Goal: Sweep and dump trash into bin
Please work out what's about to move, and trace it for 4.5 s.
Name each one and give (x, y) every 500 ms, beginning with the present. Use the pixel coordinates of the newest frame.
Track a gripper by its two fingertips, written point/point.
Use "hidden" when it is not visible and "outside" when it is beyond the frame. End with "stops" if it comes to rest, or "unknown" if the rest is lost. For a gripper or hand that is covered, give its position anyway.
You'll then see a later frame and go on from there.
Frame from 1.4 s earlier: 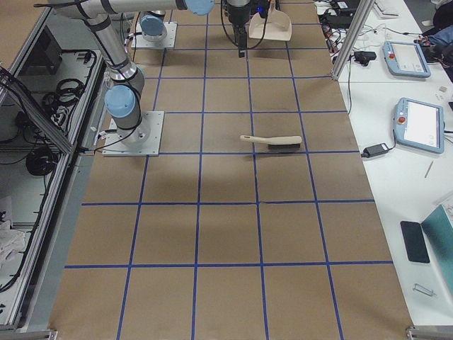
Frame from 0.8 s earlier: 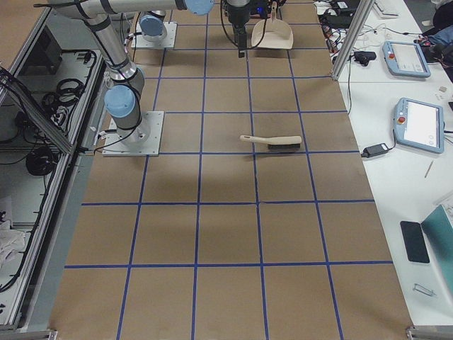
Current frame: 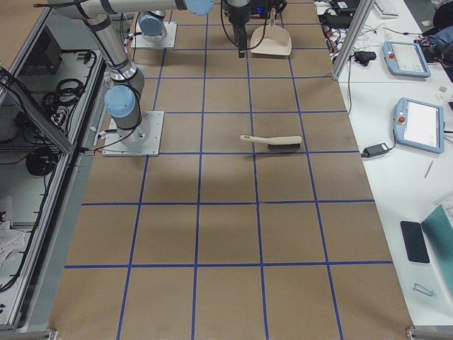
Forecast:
robot's left gripper: (275, 20)/(270, 20) (275, 22)/(269, 22) (275, 22)/(268, 22) (280, 16)/(271, 17) (276, 2)/(267, 6) outside outside outside stops

